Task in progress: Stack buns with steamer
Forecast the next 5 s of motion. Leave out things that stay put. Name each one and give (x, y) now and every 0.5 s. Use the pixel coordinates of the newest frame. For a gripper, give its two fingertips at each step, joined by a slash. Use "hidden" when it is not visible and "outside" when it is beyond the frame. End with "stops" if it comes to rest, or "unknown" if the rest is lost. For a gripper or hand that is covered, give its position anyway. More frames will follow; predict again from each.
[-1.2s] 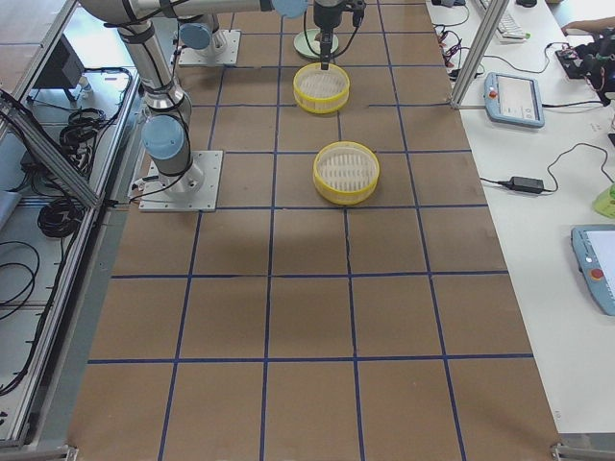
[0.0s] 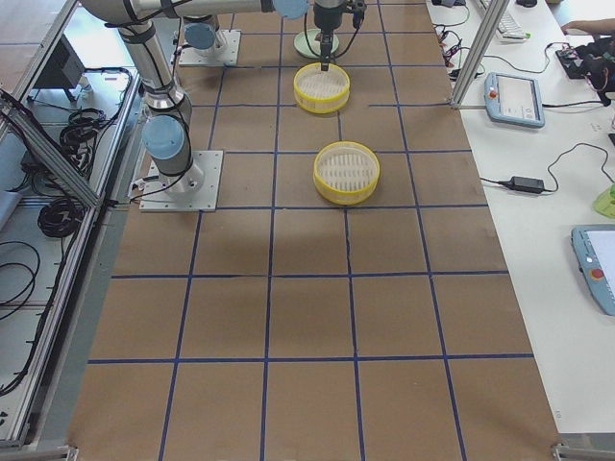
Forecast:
yellow steamer basket: (346, 173) (346, 173) (346, 173) (346, 173) (346, 173) (346, 173) (346, 173) (346, 173) (346, 173) (345, 175) (345, 160)
robot's left gripper: (318, 10)/(314, 21) (318, 30)/(314, 41) (318, 36)/(314, 47) (319, 42)/(316, 50) (322, 42)/(321, 44) (329, 39)/(329, 40) (322, 62)/(322, 63) (320, 63)/(324, 71) (334, 35)/(334, 45) (330, 24)/(327, 32) (327, 31)/(324, 39)
robot's right gripper: (325, 51)/(324, 70) (325, 51)/(324, 70) (325, 51)/(324, 70) (325, 52)/(324, 71) (325, 50)/(324, 70) (322, 72)/(321, 89) (325, 128)/(324, 146) (342, 173)/(344, 195) (347, 190)/(350, 209) (346, 199)/(347, 206) (351, 195)/(351, 196)

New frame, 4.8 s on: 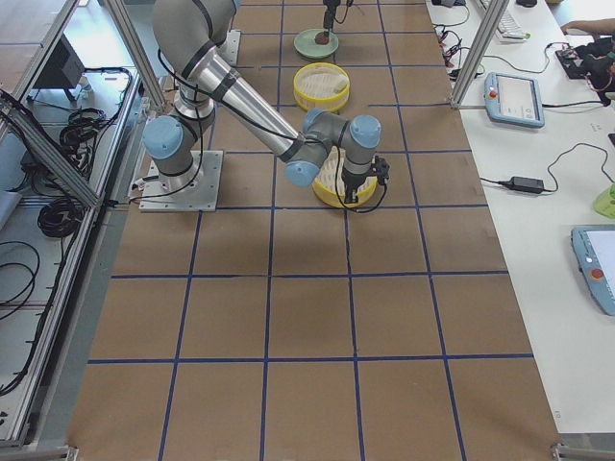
yellow steamer basket: (345, 177) (344, 135) (342, 95) (331, 77) (327, 76) (323, 75) stops
brown bun: (322, 38) hidden hidden hidden hidden hidden hidden hidden (337, 67) stops
robot's left gripper: (327, 29)/(324, 36) (327, 33)/(324, 41) (321, 38)/(319, 41) (319, 35)/(319, 36) (321, 23)/(321, 24) (325, 28)/(325, 28) (326, 40)/(326, 40) (327, 46)/(329, 50) (334, 27)/(335, 37) outside/(324, 3) outside
robot's right gripper: (348, 200)/(348, 202) (352, 172)/(352, 174) (342, 116)/(342, 118) (324, 93)/(323, 95) (319, 93)/(319, 94) (317, 93)/(317, 94) (317, 91)/(316, 98) (325, 77)/(323, 93) (320, 53)/(319, 71) (314, 39)/(314, 57) (313, 37)/(314, 55)

